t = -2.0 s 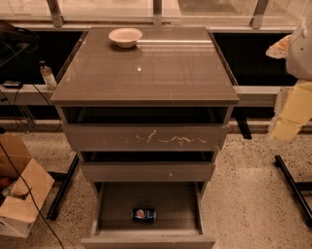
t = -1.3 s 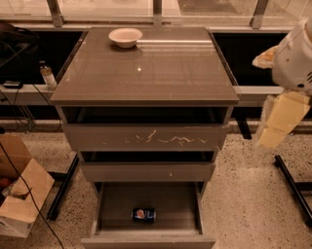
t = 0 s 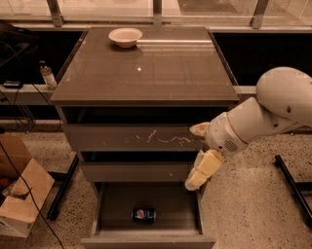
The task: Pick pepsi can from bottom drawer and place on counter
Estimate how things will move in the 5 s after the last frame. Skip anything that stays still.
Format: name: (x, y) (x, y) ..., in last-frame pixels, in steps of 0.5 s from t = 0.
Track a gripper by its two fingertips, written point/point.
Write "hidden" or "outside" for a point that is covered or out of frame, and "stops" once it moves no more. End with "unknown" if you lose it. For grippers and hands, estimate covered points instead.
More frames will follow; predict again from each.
white gripper with yellow fingers: (188, 187)/(190, 129) (178, 190)/(182, 136) (160, 197)/(169, 148) (152, 206)/(164, 163) (152, 213)/(164, 177) (148, 216)/(161, 181) (145, 216)/(159, 185) (142, 219)/(158, 189) (139, 222)/(156, 193) (135, 225)/(152, 197) (134, 227)/(150, 200)

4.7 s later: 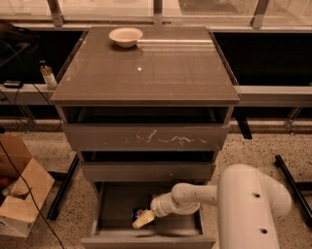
blue Pepsi can: (144, 215) (144, 215) (144, 215) (141, 218) (138, 220) (136, 219) (137, 214) (144, 203) (157, 183) (155, 144) (153, 106)
white gripper with yellow fingers: (134, 226)/(151, 198) (134, 228)/(149, 201) (133, 230)/(148, 203) (136, 228)/(147, 210) (137, 228)/(146, 214) (135, 228)/(144, 213) (136, 224)/(144, 208) (143, 216)/(148, 196) (157, 198)/(161, 175) (157, 160)/(159, 133) (156, 122)/(157, 91)

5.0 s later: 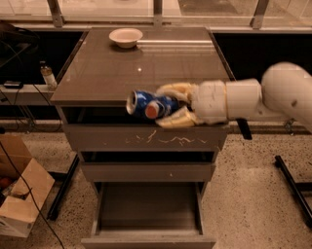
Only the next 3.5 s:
blue Pepsi can: (153, 106) (149, 99) (146, 92) (148, 79) (149, 67) (152, 65) (154, 63) (156, 62)
white gripper with yellow fingers: (156, 122)/(157, 91) (154, 115)/(153, 84) (151, 108)/(148, 77) (156, 93)/(149, 65) (156, 80)/(152, 54) (156, 78)/(155, 53) (156, 76)/(159, 52) (156, 74)/(161, 52)

